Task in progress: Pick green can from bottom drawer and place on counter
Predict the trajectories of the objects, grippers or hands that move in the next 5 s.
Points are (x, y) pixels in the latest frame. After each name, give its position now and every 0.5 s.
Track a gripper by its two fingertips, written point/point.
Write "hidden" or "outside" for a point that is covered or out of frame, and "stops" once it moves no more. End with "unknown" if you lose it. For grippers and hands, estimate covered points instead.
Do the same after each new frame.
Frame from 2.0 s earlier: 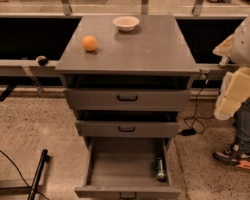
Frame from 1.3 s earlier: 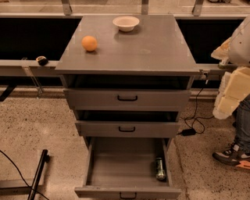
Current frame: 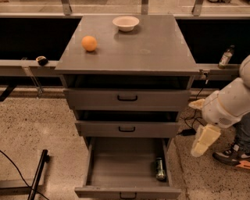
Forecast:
robot gripper: (189, 105)/(195, 155) (174, 112)/(178, 157) (164, 121)/(169, 160) (162, 121)/(167, 160) (162, 127)/(168, 163) (163, 132)/(170, 168) (164, 135)/(172, 171) (156, 138)/(165, 172) (153, 143)/(162, 174) (151, 147)/(160, 178) (150, 152)/(158, 181)

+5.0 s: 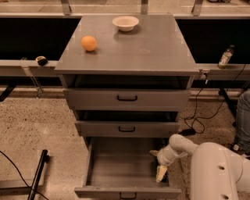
green can: (160, 169) (160, 169) (160, 169) (160, 169) (160, 169) (160, 169) (160, 169) (159, 168) (159, 163) (159, 158) (159, 152)
robot gripper: (150, 152)/(158, 181) (150, 153)/(159, 182) (151, 154)/(160, 182) (153, 154)/(161, 182) (154, 155)/(161, 182) (154, 156)/(161, 182) (154, 158)/(160, 180) (154, 156)/(159, 179) (154, 151)/(161, 175) (155, 145)/(162, 171) (155, 138)/(164, 166)

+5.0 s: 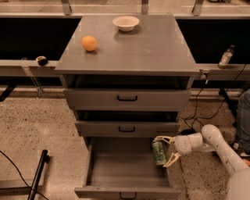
green can: (159, 152) (156, 149) (153, 146) (150, 141) (149, 133) (152, 127) (153, 125) (151, 110) (150, 95) (148, 82) (146, 73)
robot gripper: (155, 138)/(164, 166) (152, 135)/(161, 163) (148, 132)/(158, 160) (146, 127)/(155, 156) (145, 118)/(154, 149) (146, 112)/(156, 144) (147, 109)/(157, 142) (147, 93)/(155, 129) (146, 76)/(154, 115) (145, 62)/(152, 103) (141, 54)/(148, 94)

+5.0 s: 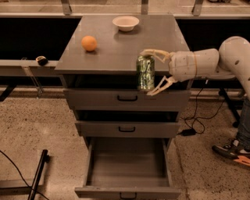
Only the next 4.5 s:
green can: (146, 73) (149, 61) (151, 52) (152, 47) (152, 49) (151, 51) (150, 51) stops
robot gripper: (141, 54)/(148, 94) (148, 41)/(147, 80) (153, 33)/(145, 69) (158, 30)/(143, 60) (158, 32)/(143, 59) (157, 35)/(142, 60) (157, 37)/(142, 60) (157, 37)/(142, 61) (161, 35)/(142, 63) (164, 33)/(143, 66)

